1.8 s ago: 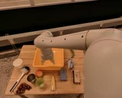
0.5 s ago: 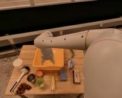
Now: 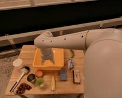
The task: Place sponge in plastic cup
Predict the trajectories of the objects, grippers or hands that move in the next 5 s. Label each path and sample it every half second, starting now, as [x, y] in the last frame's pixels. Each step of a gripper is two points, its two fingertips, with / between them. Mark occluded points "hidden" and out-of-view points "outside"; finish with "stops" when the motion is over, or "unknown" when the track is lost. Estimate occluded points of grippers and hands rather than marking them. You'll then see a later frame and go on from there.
robot's right gripper: [42, 64]/[54, 62] [43, 64]/[55, 63] [48, 69]/[60, 68] [52, 73]/[64, 72] [55, 73]/[66, 72] [57, 73]/[68, 72] [57, 73]/[68, 72] [58, 74]/[68, 72] [60, 74]/[66, 73] [63, 75]/[64, 74] [62, 75]/[63, 75]

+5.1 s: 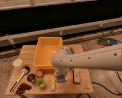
blue sponge: [61, 75] [51, 69] [42, 61] [33, 57] [29, 56] [28, 57] [27, 57] [25, 56] [21, 56] [18, 57] [13, 58]
robot's right gripper: [61, 74]/[62, 74] [53, 69]/[54, 68] [43, 61]/[44, 60] [34, 56]/[35, 55] [29, 55]/[30, 54] [27, 55]/[28, 55] [27, 55]/[28, 55] [24, 54]/[25, 54] [21, 54]/[22, 54] [16, 56]/[17, 55] [12, 57]/[13, 57]

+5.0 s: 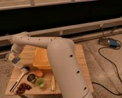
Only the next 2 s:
robot's right gripper: [12, 57]/[13, 57] [9, 60]/[13, 57] [7, 64]/[16, 56] [8, 64]/[18, 55] [8, 64]/[17, 55]

